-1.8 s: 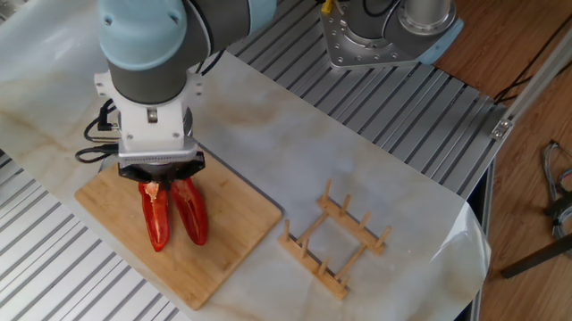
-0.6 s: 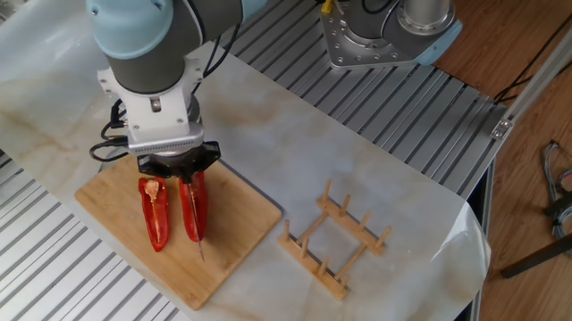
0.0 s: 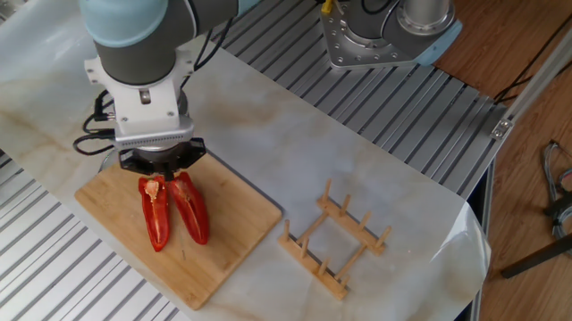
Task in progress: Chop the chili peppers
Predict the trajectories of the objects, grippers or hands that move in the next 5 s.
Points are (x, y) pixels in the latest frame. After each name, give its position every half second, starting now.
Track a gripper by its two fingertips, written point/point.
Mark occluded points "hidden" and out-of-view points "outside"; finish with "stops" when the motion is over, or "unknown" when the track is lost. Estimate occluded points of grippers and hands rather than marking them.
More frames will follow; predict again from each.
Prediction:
steel knife: (172, 192) (164, 193) (164, 194) (169, 197) (173, 198) (177, 201) (173, 201) (176, 202) (181, 203) (189, 203) (198, 203)
red chili pepper half: (190, 208) (190, 208) (190, 208) (190, 208) (190, 209) (192, 209) (192, 209) (195, 209) (198, 209) (205, 209) (214, 209)
gripper: (173, 175)/(172, 175) (159, 177)/(159, 177) (162, 180)/(161, 180) (167, 183)/(166, 183) (171, 184)/(171, 185) (178, 186)/(177, 187) (174, 186)/(173, 186) (172, 189)/(171, 189) (181, 189)/(180, 189) (191, 188)/(190, 188) (201, 188)/(200, 188)

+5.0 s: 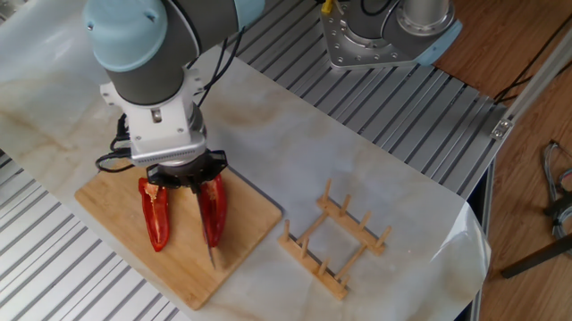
steel knife: (198, 203) (206, 203) (208, 203) (194, 204) (164, 206) (151, 210) (148, 214) (146, 218) (147, 227) stops
red chili pepper half: (214, 209) (220, 208) (225, 206) stops
gripper: (199, 188)/(198, 188) (206, 188)/(206, 188) (214, 188)/(213, 188) (197, 188)/(196, 188) (169, 193)/(169, 193) (157, 203)/(156, 203) (158, 209)/(158, 209) (152, 216)/(152, 216) (155, 225)/(154, 225) (155, 230)/(154, 229) (156, 230)/(155, 229)

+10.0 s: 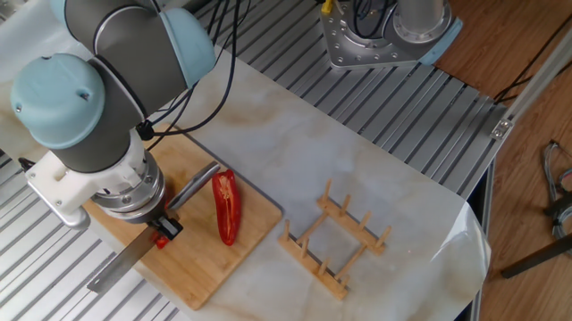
steel knife: (156, 226) (156, 226) (157, 225) (157, 225) (158, 225) (153, 234) (152, 236) (157, 231) (161, 226) (156, 224) (154, 215)
gripper: (163, 225)/(163, 224) (164, 223)/(163, 223) (165, 222)/(165, 221) (167, 220)/(167, 219) (164, 224)/(164, 224) (159, 234)/(159, 233) (161, 236)/(161, 236) (167, 230)/(167, 229) (168, 222)/(167, 222) (162, 220)/(162, 219) (160, 212)/(160, 212)

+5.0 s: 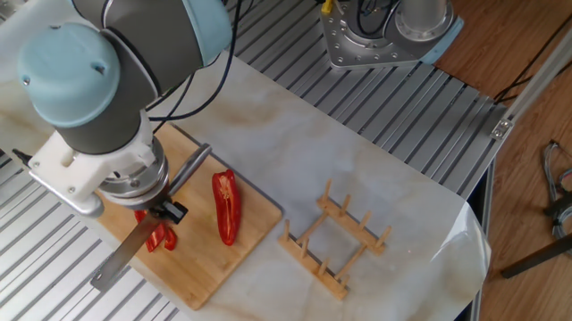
steel knife: (154, 215) (147, 212) (146, 216) (144, 221) (142, 220) (141, 218) (139, 217) (142, 220) (144, 223) (143, 238) (146, 243)
gripper: (160, 213)/(160, 212) (156, 208)/(156, 208) (152, 216)/(151, 216) (152, 219)/(152, 218) (157, 221)/(157, 220) (158, 221)/(157, 221) (151, 217)/(151, 216) (147, 210)/(147, 209) (152, 219)/(152, 219) (151, 235)/(151, 235) (153, 242)/(152, 242)

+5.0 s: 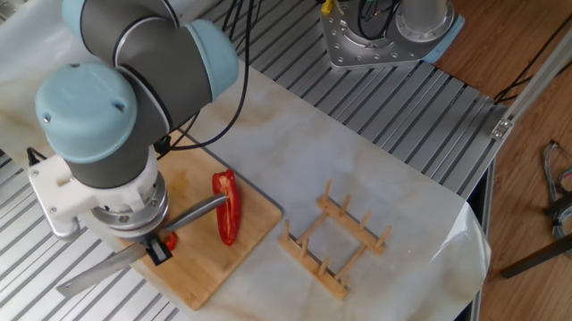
steel knife: (146, 243) (148, 245) (152, 248) (156, 252) (154, 243) (142, 231) stops
small red chili piece: (170, 239) (173, 242) (177, 247) (181, 253) stops
gripper: (153, 243)/(153, 242) (157, 245)/(156, 244) (161, 250)/(160, 250) (167, 259)/(166, 258) (162, 242)/(162, 242) (150, 231)/(150, 230) (146, 227)/(146, 227) (149, 228)/(148, 228) stops

